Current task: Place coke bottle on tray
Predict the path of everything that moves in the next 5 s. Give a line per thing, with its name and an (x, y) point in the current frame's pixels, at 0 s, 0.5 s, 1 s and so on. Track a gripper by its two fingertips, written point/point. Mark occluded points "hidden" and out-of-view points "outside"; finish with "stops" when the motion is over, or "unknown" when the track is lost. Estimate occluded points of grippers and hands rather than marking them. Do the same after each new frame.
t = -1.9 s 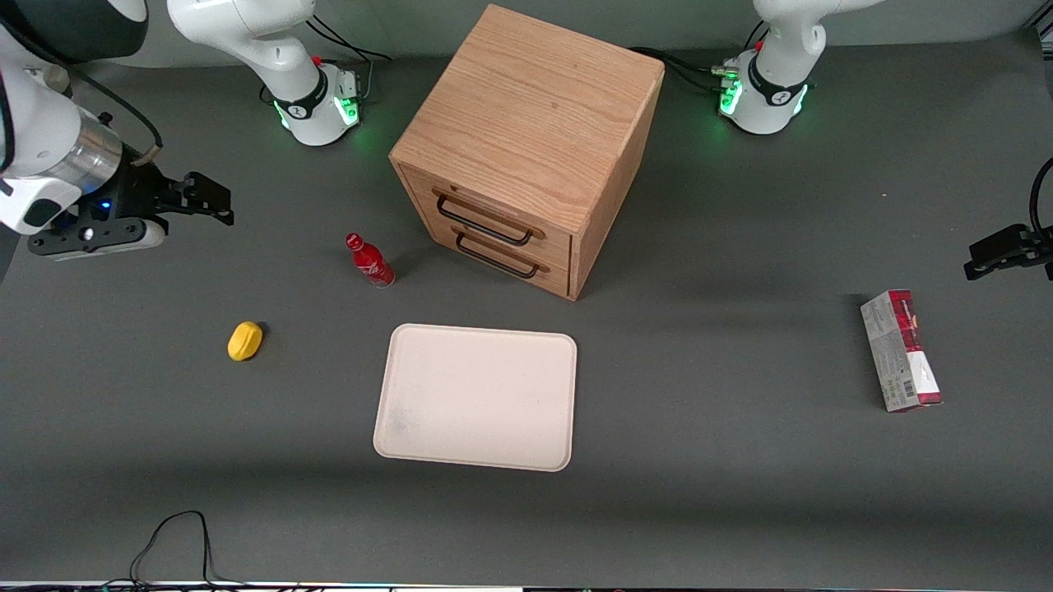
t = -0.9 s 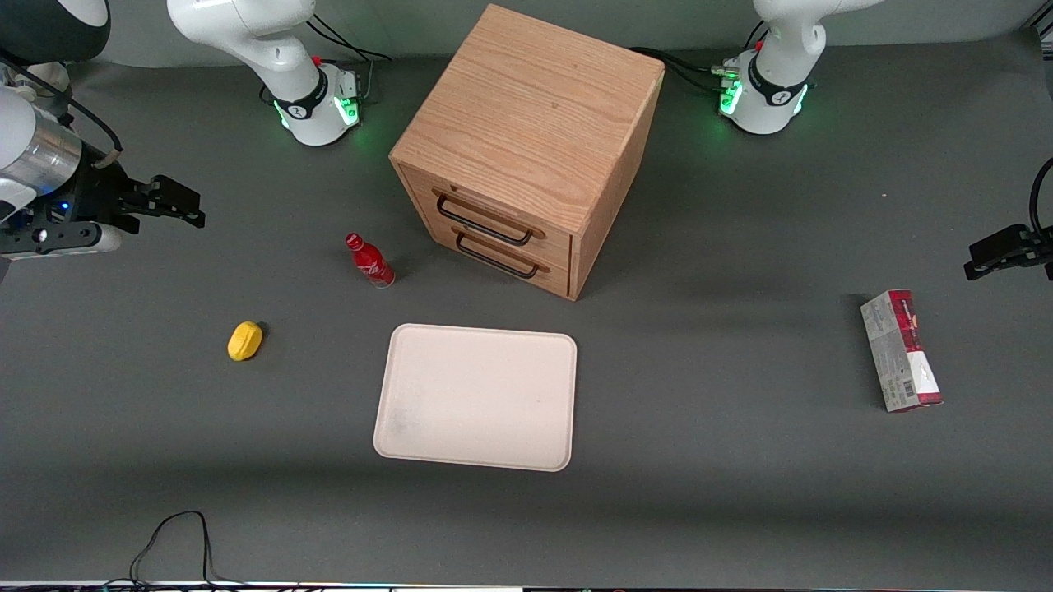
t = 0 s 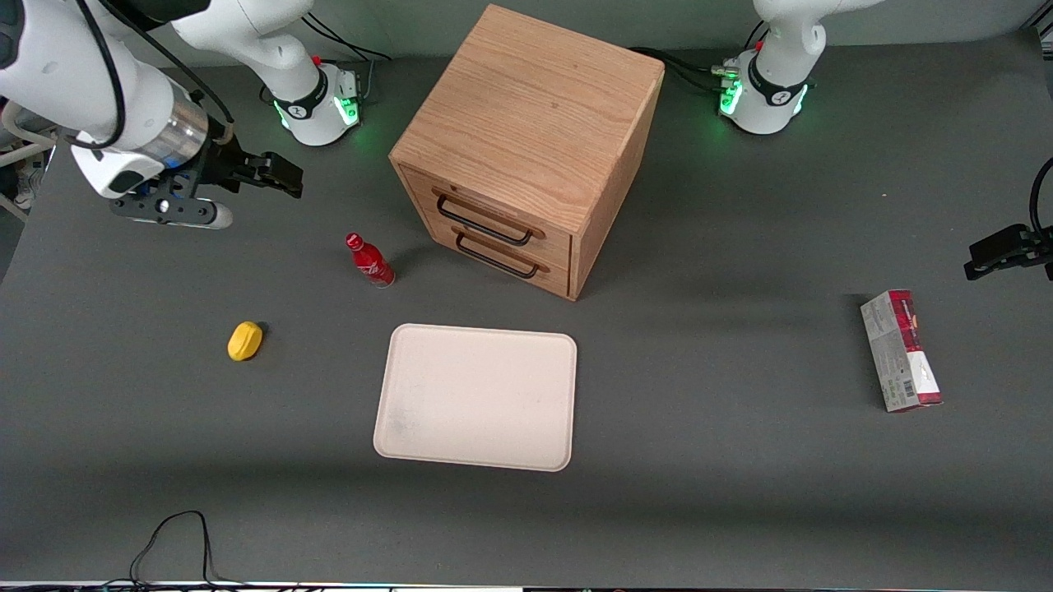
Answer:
red coke bottle: (370, 260) (370, 260) (370, 260) (370, 260) (370, 260) (370, 260) (370, 260) (370, 260) (354, 258) (289, 257) (230, 270)
gripper: (237, 185)/(295, 190) (287, 207)/(340, 212) (321, 231)/(368, 236) (329, 242)/(374, 247) (332, 249)/(375, 253) (335, 251)/(377, 255) (341, 247)/(380, 250) (350, 248)/(368, 249) (348, 243)/(363, 244) (267, 238)/(284, 241) (178, 252)/(196, 256)

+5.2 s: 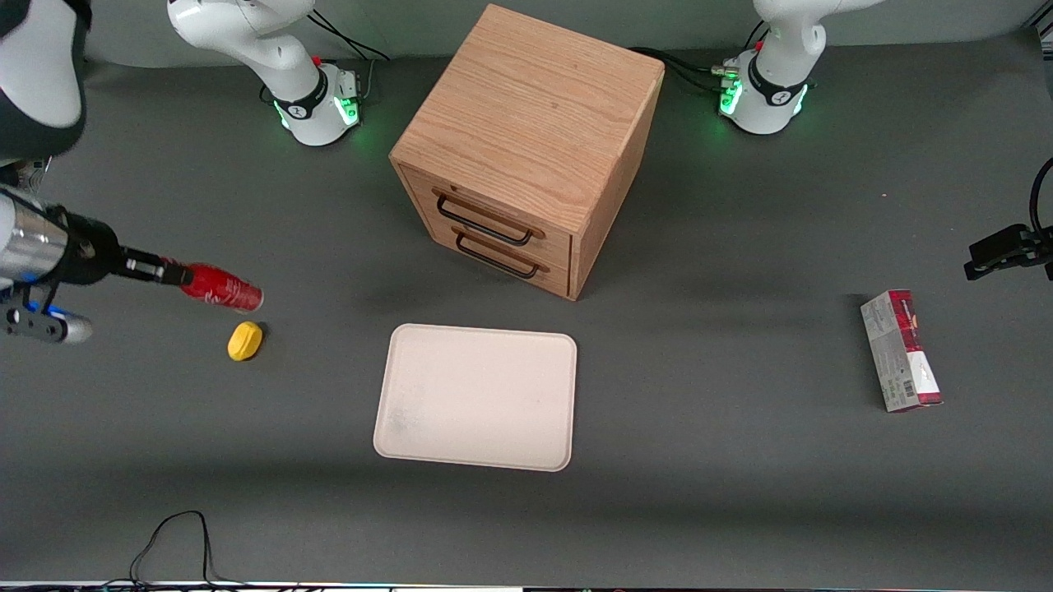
red coke bottle: (216, 286) (276, 382) (358, 404) (393, 407) (393, 416) (383, 416) stops
gripper: (173, 272)/(191, 277) (237, 374)/(255, 378) (332, 397)/(350, 398) (369, 401)/(386, 402) (371, 411)/(387, 412) (360, 411)/(394, 413) (350, 411)/(399, 414) (317, 380)/(369, 384) (216, 313)/(269, 316) (155, 264)/(208, 268) (157, 263)/(210, 267)

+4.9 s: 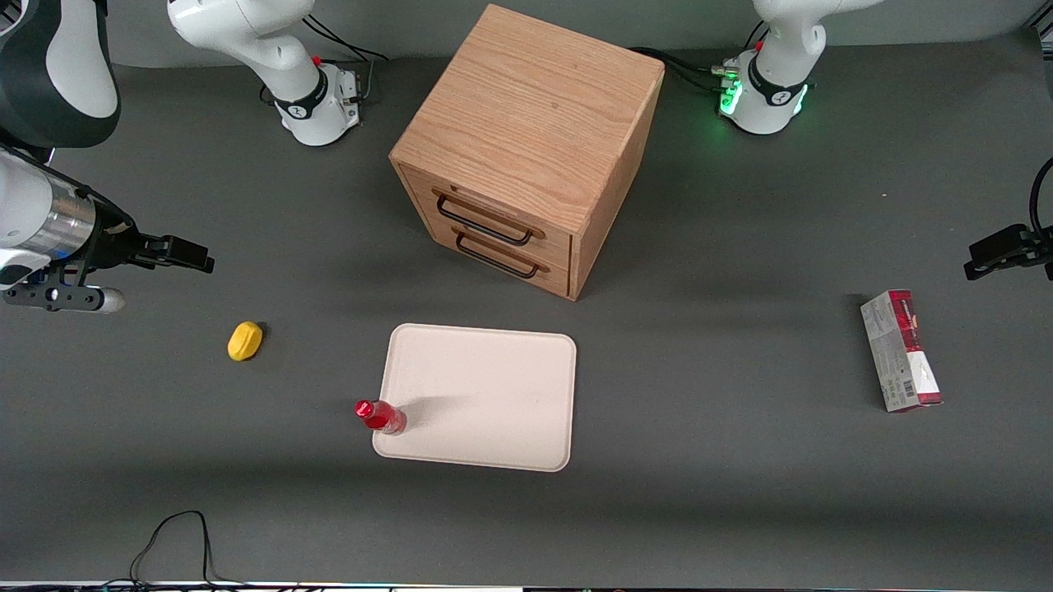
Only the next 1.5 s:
gripper: (157, 263)/(210, 267) (154, 261)/(207, 264) (136, 246)/(189, 250) (121, 245)/(176, 250)

